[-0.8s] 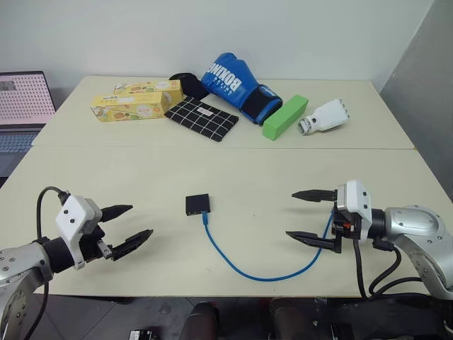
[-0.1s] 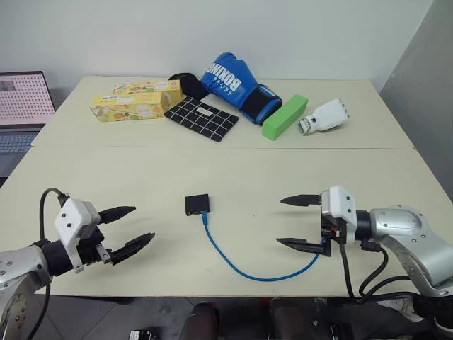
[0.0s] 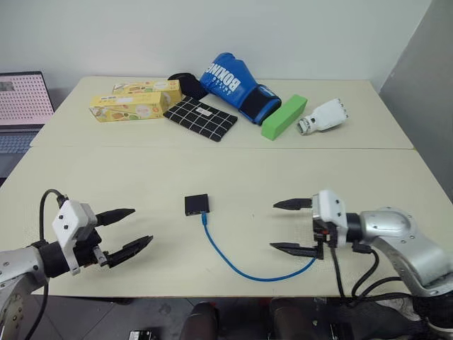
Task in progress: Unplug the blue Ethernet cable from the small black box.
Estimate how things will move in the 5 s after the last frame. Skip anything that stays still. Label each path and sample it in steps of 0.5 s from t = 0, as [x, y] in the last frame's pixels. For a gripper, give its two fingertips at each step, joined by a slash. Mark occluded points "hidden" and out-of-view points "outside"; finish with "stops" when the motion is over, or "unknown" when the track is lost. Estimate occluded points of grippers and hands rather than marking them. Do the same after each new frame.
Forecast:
small black box: [197, 205] [197, 205] [197, 205] [196, 202] [221, 208] [239, 213] [239, 213] [241, 212] [229, 210] [218, 205] [218, 208]
blue Ethernet cable: [273, 279] [273, 279] [273, 279] [280, 258] [317, 232] [337, 225] [335, 226] [336, 226] [326, 214] [316, 202] [317, 202]
left gripper: [135, 210]/[154, 236] [147, 220]/[157, 254] [144, 221]/[153, 256] [145, 219]/[154, 253] [152, 213]/[162, 247] [163, 212]/[172, 245] [172, 214]/[180, 247] [176, 217]/[185, 248] [192, 210]/[201, 231] [207, 203]/[217, 216] [210, 206]/[217, 217]
right gripper: [273, 206]/[269, 244] [243, 226]/[243, 263] [230, 242]/[231, 273] [229, 241]/[230, 255] [271, 226]/[271, 229] [293, 212]/[291, 225] [275, 207]/[272, 223] [256, 208]/[254, 214] [243, 200]/[243, 206] [232, 191]/[234, 198] [232, 189]/[234, 202]

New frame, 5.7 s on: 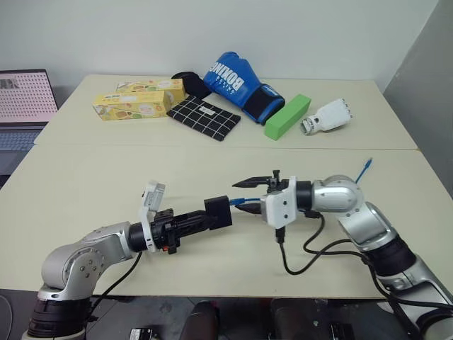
small black box: [218, 212] [222, 217] [223, 217] [223, 217] [225, 219] [224, 221] [214, 234] [208, 217] [199, 178] [150, 164] [146, 172]
blue Ethernet cable: [318, 202] [319, 210] [319, 211] [319, 211] [320, 212] [320, 212] [328, 225] [341, 220] [346, 219] stops
left gripper: [214, 212]/[218, 219] [220, 213]/[222, 222] [221, 212]/[222, 222] [221, 213]/[222, 223] [223, 215]/[224, 225] [222, 217]/[224, 227] [212, 230]/[214, 240] [207, 215]/[209, 222] [196, 180]/[200, 184] [147, 165]/[154, 169] [140, 172]/[154, 176]
right gripper: [231, 186]/[234, 206] [243, 191]/[241, 214] [239, 203]/[235, 222] [235, 206]/[231, 227] [236, 206]/[233, 225] [239, 215]/[238, 222] [250, 218]/[249, 224] [267, 179]/[267, 183] [279, 168]/[268, 181] [239, 163]/[232, 188] [238, 169]/[231, 194]

